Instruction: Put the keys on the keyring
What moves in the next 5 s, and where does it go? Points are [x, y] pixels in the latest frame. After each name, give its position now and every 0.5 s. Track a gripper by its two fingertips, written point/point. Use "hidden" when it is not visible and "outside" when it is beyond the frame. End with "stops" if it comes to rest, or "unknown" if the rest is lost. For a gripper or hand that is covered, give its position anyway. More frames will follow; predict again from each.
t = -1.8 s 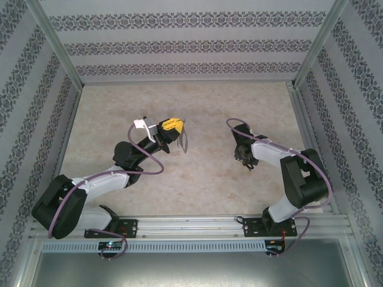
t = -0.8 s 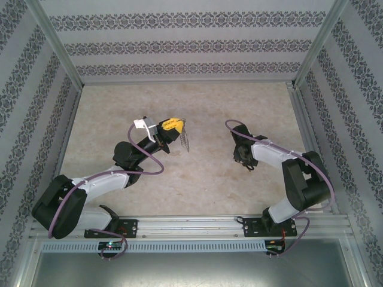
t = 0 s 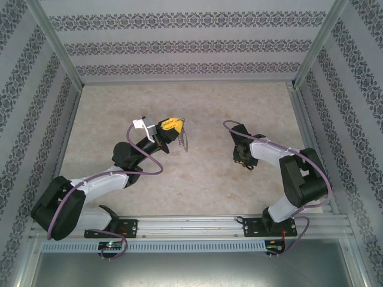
key with red tag: [247, 165] [247, 165] [247, 167] [230, 142] [225, 145] [218, 154] [212, 164] stops
robot's right gripper: [243, 160]/[247, 161] [244, 160]/[247, 161] [246, 161]/[246, 161] [236, 144]/[236, 144] [225, 142]/[226, 142] [211, 158]/[211, 158] [209, 157]/[212, 157] stops

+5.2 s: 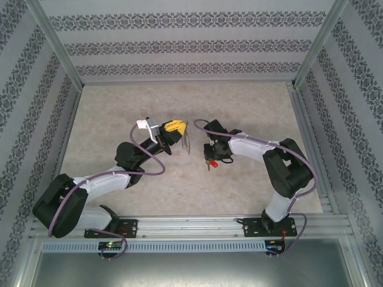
metal keyring holder with small rings: [186, 139] [186, 139] [186, 139] [188, 142] [190, 145] [191, 147] [191, 149] [191, 150] [191, 150] [192, 147] [191, 144]
key with red tag: [212, 164] [212, 164] [208, 145] [211, 132] [204, 133] [198, 139] [194, 140] [196, 139] [197, 139] [194, 137] [192, 136]
robot's left gripper: [184, 123]/[184, 124] [184, 123]/[184, 124] [184, 124]/[184, 124] [186, 127]/[187, 127] [189, 131]/[189, 131] [190, 135]/[190, 135] [191, 136]/[191, 137] [192, 137]/[192, 137] [192, 136]/[192, 137] [190, 132]/[190, 133] [189, 130]/[189, 131]
robot's right gripper: [209, 157]/[212, 157] [210, 157]/[211, 157] [211, 146]/[212, 146] [214, 126]/[214, 126] [207, 128]/[207, 128] [198, 134]/[198, 134] [195, 136]/[195, 136] [195, 133]/[195, 133] [199, 132]/[199, 132] [196, 135]/[196, 135] [202, 132]/[203, 132]

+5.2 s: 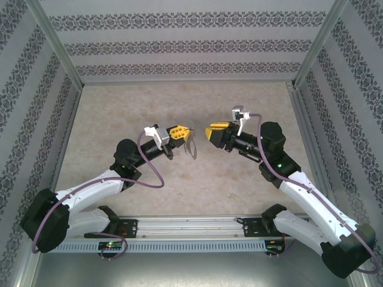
metal keyring holder with small rings: [191, 145] [191, 145] [191, 145] [191, 145] [191, 146] [190, 146] [189, 145] [193, 145] [196, 143] [197, 140] [197, 139]
key with red tag: [191, 136] [192, 137] [192, 136] [192, 136] [193, 136] [192, 137] [193, 137] [198, 135] [202, 133] [203, 131] [202, 130]
robot's left gripper: [189, 130]/[189, 131] [189, 131]/[189, 131] [189, 131]/[189, 131] [189, 131]/[189, 131] [189, 130]/[189, 131] [189, 132]/[189, 133] [188, 131]/[189, 131] [198, 131]/[198, 131] [198, 126]/[198, 126] [198, 121]/[199, 122] [198, 121]/[198, 121]
robot's right gripper: [206, 130]/[210, 127] [196, 133]/[200, 129] [193, 133]/[196, 131] [194, 131]/[194, 131] [196, 130]/[196, 130] [195, 133]/[195, 133] [210, 127]/[213, 125] [209, 119]/[213, 117] [210, 120]/[214, 120] [207, 119]/[210, 118] [201, 122]/[203, 121]

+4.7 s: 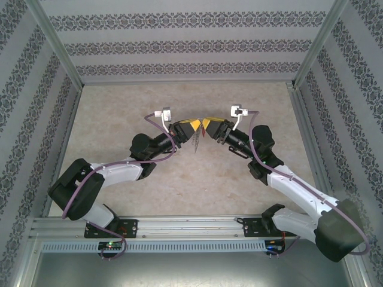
key with red tag: [203, 130] [202, 130] [201, 129] [202, 129] [201, 132] [199, 133] [198, 133] [198, 132] [199, 132] [199, 124] [198, 121]
robot's left gripper: [198, 121]/[198, 121] [198, 121]/[198, 121] [198, 119]/[198, 120] [184, 112]/[186, 114] [190, 116]/[193, 118] [196, 124]/[197, 124] [198, 120]/[198, 120] [198, 122]/[198, 121] [198, 122]/[198, 122] [193, 117]/[193, 117] [191, 111]/[191, 111]
robot's right gripper: [204, 121]/[206, 120] [202, 122]/[202, 122] [202, 121]/[202, 121] [208, 121]/[208, 121] [201, 124]/[201, 124] [200, 125]/[200, 125] [200, 125]/[200, 125] [200, 125]/[200, 125] [200, 124]/[200, 124] [209, 118]/[213, 119] [198, 124]/[203, 124]

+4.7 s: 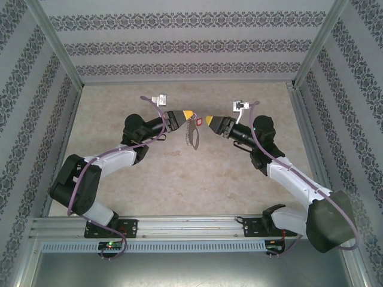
key with red tag: [199, 121] [197, 121] [196, 121] [194, 122] [193, 123] [191, 124] [195, 124] [194, 124] [194, 124] [194, 124] [199, 123]
robot's right gripper: [207, 118]/[211, 118] [198, 124]/[203, 124] [197, 121]/[200, 121] [198, 122]/[198, 122] [193, 128]/[193, 128] [190, 131]/[191, 130] [209, 122]/[212, 121] [199, 115]/[202, 114] [194, 115]/[196, 114] [192, 112]/[193, 112] [194, 112]/[194, 112]

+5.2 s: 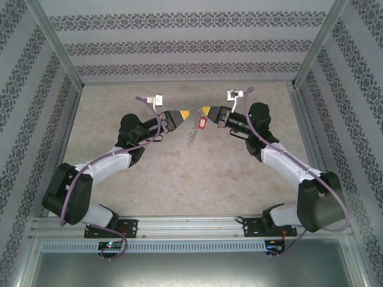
key with red tag: [202, 122] [200, 115] [197, 121] [195, 124] stops
robot's right gripper: [203, 109]/[203, 109] [200, 105]/[200, 105] [194, 111]/[194, 111] [193, 113]/[193, 113] [193, 114]/[193, 114] [191, 115]/[191, 115] [191, 114]/[191, 114] [192, 113]/[193, 112] [200, 120]/[202, 120] [196, 126]/[198, 125] [200, 120]/[202, 119]

